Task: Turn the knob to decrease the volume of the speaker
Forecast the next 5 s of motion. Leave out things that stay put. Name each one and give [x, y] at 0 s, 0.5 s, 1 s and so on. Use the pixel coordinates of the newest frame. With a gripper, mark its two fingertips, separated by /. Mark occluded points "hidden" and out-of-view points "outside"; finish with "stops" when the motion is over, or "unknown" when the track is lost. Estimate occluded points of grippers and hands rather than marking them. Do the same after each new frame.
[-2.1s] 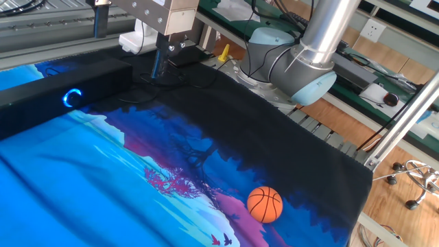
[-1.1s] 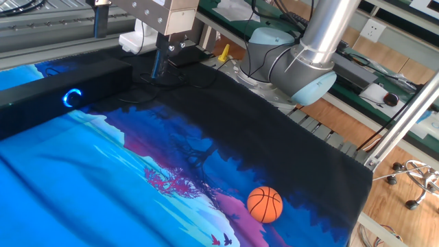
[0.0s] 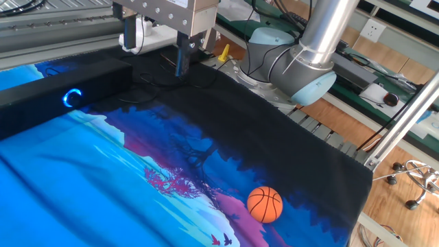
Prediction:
parallel robot gripper: [130, 48]/[180, 76] [135, 52]/[176, 73] [140, 56]/[163, 68] [141, 58]/[150, 63] [136, 57]/[143, 61] [133, 58]/[138, 60] [129, 61]/[135, 63] [128, 62]/[133, 64] [129, 63]/[134, 66] [137, 61]/[143, 63] [154, 58]/[159, 61]

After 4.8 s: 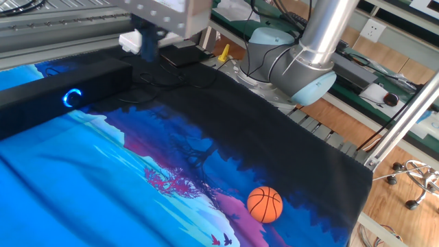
parallel robot gripper: [145, 59]/[150, 62] [167, 57]/[173, 59] [177, 50]/[183, 51] [149, 40]/[155, 41] [84, 32]/[92, 33] [60, 30]/[69, 30] [50, 32]/[59, 32] [68, 28]/[76, 27] [56, 28]/[65, 26] [36, 31]/[45, 30] [26, 37]/[36, 36]

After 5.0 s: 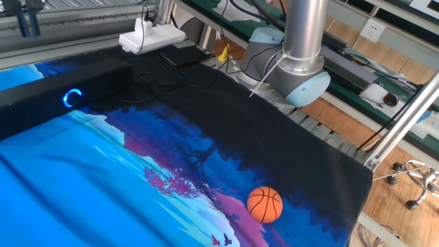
parallel robot gripper: [26, 37]/[36, 36] [34, 38]/[43, 38] [54, 41]/[62, 41] [59, 63]/[66, 63] [54, 83]/[60, 83] [63, 84]/[69, 84] [63, 84]/[70, 84] [59, 89]/[65, 89] [62, 97]/[68, 97] [64, 102]/[71, 102] [59, 96]/[65, 96]

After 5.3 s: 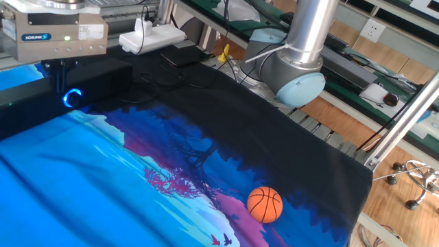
parallel robot gripper: [56, 92]/[62, 92] [60, 91]/[66, 90] [66, 94]/[71, 93] [71, 100]/[77, 99] [72, 101]/[78, 100] [72, 102]/[78, 100] [72, 103]/[77, 101] [71, 103]/[77, 102] [71, 104]/[77, 103] [68, 102]/[74, 101] [61, 98]/[67, 97]

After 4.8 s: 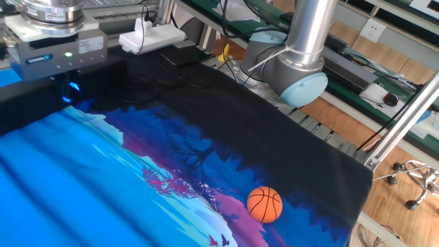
parallel robot gripper: [62, 99]/[69, 97] [58, 97]/[64, 95] [57, 95]/[63, 93] [64, 91]/[70, 89] [71, 87]/[77, 85] [69, 87]/[81, 84] [60, 93]/[86, 85] [62, 93]/[87, 85] [70, 91]/[85, 86] [73, 91]/[88, 86] [67, 93]/[91, 83]

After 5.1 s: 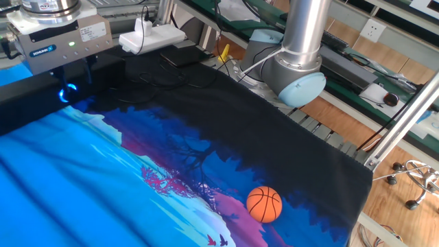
parallel robot gripper: [65, 93]/[91, 83] [66, 93]/[92, 82] [66, 93]/[92, 83] [65, 95]/[91, 86] [65, 98]/[89, 90] [64, 101]/[87, 93] [63, 103]/[78, 98] [60, 101]/[75, 96] [58, 100]/[76, 95] [54, 94]/[88, 86] [46, 93]/[98, 82]

